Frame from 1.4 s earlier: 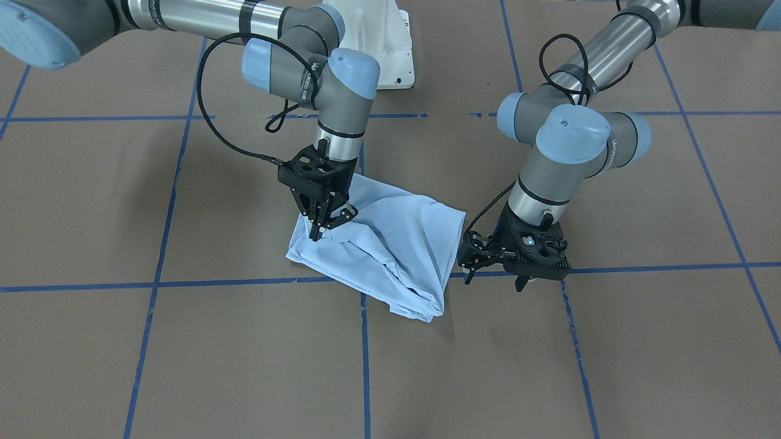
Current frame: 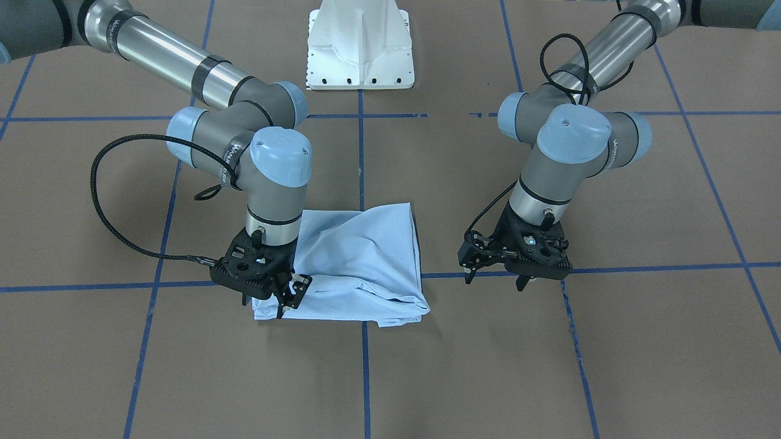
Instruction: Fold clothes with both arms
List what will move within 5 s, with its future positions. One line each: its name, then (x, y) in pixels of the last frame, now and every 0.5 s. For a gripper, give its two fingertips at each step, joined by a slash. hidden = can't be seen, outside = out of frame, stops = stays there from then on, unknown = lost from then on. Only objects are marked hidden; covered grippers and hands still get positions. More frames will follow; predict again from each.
robot's left gripper: (516, 288)/(469, 281) (516, 288)/(469, 281) (516, 288)/(469, 281) (517, 288)/(470, 281) (517, 288)/(470, 280) (518, 285)/(471, 277) (518, 283)/(471, 275) (530, 265)/(482, 256) (627, 259)/(570, 245) outside/(739, 217) outside
robot's right gripper: (277, 315)/(250, 304) (317, 279)/(269, 270) (342, 247)/(298, 245) (335, 258)/(292, 255) (326, 292)/(280, 289) (322, 310)/(275, 307) (295, 340)/(245, 335) (235, 343)/(178, 343) (52, 311)/outside outside outside

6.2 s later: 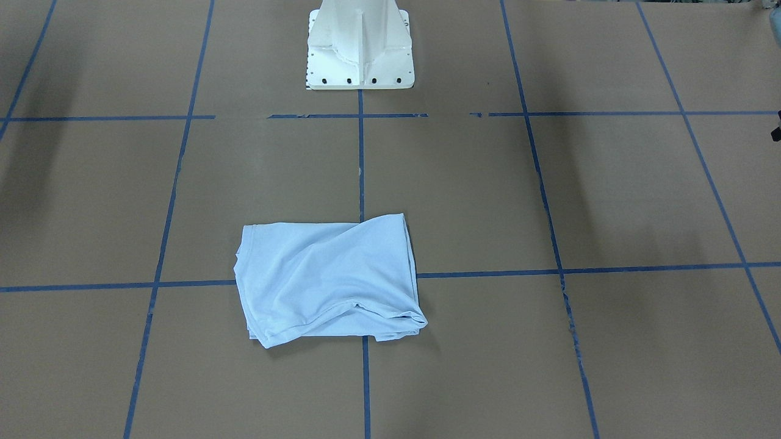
robot's left gripper: outside/(774, 139) outside/(772, 133) outside/(780, 125) outside stops

